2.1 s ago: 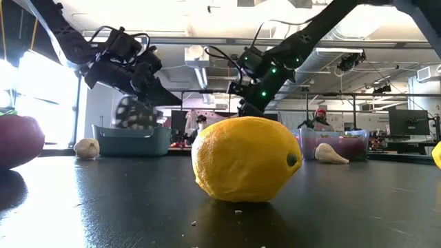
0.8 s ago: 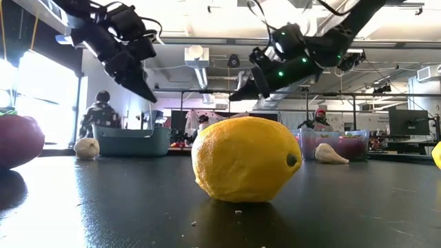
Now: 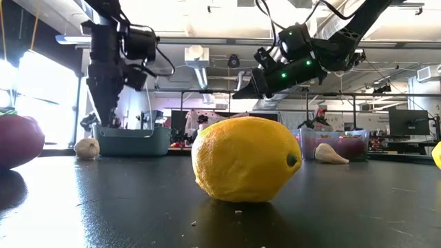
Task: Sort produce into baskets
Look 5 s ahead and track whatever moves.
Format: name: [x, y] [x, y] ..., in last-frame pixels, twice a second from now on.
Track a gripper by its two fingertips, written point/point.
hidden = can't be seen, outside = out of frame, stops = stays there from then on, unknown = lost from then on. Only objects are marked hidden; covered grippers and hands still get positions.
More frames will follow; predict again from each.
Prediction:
white garlic bulb: [87, 148] [80, 148] [75, 149] [75, 149] [75, 149] [75, 149] [80, 148] [115, 134] [135, 127] [137, 136] hidden
robot's left gripper: [104, 125]/[104, 123] [88, 137]/[89, 138] [70, 132]/[71, 135] [76, 134]/[79, 137] [77, 135]/[80, 137] [78, 136]/[81, 139] [73, 145]/[75, 148] [110, 129]/[111, 129] [140, 119]/[143, 119] [133, 134]/[138, 135] [130, 129]/[137, 134]

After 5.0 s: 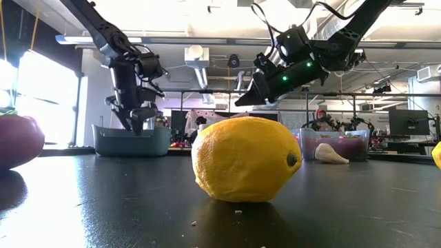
yellow lemon: [438, 155] [438, 155] [438, 155] [438, 155] [438, 155] [438, 155] [438, 155] [438, 155] [425, 151] [374, 153] [350, 153]
robot's left gripper: [130, 129]/[137, 134] [144, 123]/[149, 126] [170, 99]/[172, 100] [184, 91]/[184, 91] [194, 74]/[194, 74] [203, 73]/[203, 73] [203, 73]/[203, 73] [203, 73]/[203, 73] [202, 75]/[202, 75] [204, 70]/[204, 70] [196, 85]/[196, 85]
robot's right gripper: [235, 105]/[235, 105] [236, 93]/[236, 93] [233, 87]/[233, 87] [234, 89]/[234, 89] [285, 92]/[285, 92] [430, 106]/[407, 112] outside/[416, 110] outside/[430, 140] outside/[436, 147] [321, 110]/[320, 110] [360, 119]/[342, 122]

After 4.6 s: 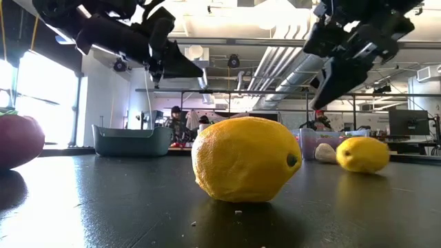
yellow lemon: [362, 154] [347, 152] [332, 151] [283, 122] [229, 110] hidden hidden hidden hidden hidden hidden
robot's left gripper: [203, 73]/[203, 73] [196, 86]/[196, 86] [193, 93]/[194, 93] [192, 95]/[192, 95] [188, 97]/[188, 97] [186, 99]/[186, 99] [186, 99]/[186, 99] [191, 87]/[191, 87] [194, 72]/[194, 72] [188, 57]/[188, 57] [126, 33]/[126, 33]
robot's right gripper: [316, 109]/[316, 109] [365, 132]/[340, 133] [335, 150]/[320, 148] [282, 124]/[279, 124] [217, 103]/[219, 103] [207, 126]/[212, 127] [208, 124]/[217, 125] [195, 107]/[196, 107] [226, 93]/[226, 93] [249, 89]/[249, 89] [251, 92]/[251, 92]

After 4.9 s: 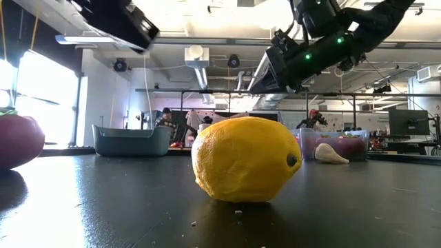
white garlic bulb: hidden hidden hidden hidden hidden [43, 101] [102, 81] [144, 86] [140, 116] [136, 133] hidden
robot's left gripper: [149, 46]/[149, 46] [11, 4]/[10, 4] outside outside outside outside [134, 60]/[130, 60] [144, 80]/[144, 81] [135, 114]/[135, 116] [136, 138]/[136, 139] [142, 131]/[143, 133]

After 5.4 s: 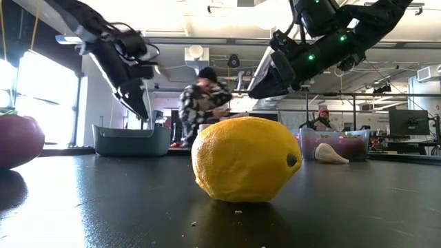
red tomato: [14, 141] [14, 141] [14, 141] [14, 141] [14, 141] [14, 141] [14, 141] [62, 132] [110, 124] [156, 108] [201, 90]
robot's left gripper: [144, 118]/[146, 118] [148, 80]/[146, 74] [120, 74]/[109, 60] [32, 80]/[16, 69] [21, 101]/outside [33, 106]/outside [27, 123]/outside [23, 133]/outside [94, 128]/[76, 117] [194, 82]/[188, 64] [206, 100]/[204, 81]
robot's right gripper: [250, 96]/[254, 97] [246, 89]/[250, 91] [247, 89]/[250, 92] [248, 91]/[251, 93] [248, 91]/[251, 93] [248, 91]/[251, 93] [248, 91]/[251, 93] [248, 92]/[251, 94] [249, 95]/[252, 95] [243, 81]/[247, 83] [238, 68]/[241, 72]

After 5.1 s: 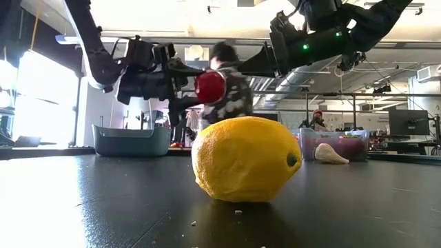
red tomato: [210, 87] [210, 80] [210, 73] [210, 67] [212, 63] [215, 60] [233, 66] [273, 85] [314, 105] [321, 122] [322, 132]
robot's left gripper: [208, 99]/[206, 79] [207, 96]/[204, 76] [205, 91]/[201, 71] [212, 78]/[206, 58] [219, 68]/[212, 49] [219, 68]/[212, 48] [218, 73]/[210, 53] [218, 75]/[211, 57] stops
robot's right gripper: [238, 70]/[241, 73] [225, 71]/[234, 78] [214, 58]/[224, 63] [214, 60]/[224, 62] [214, 55]/[223, 52] [215, 56]/[223, 53] [216, 57]/[226, 56] [259, 80]/[266, 78] [310, 102]/[319, 102] [316, 120]/[325, 119] [320, 137]/[328, 134]

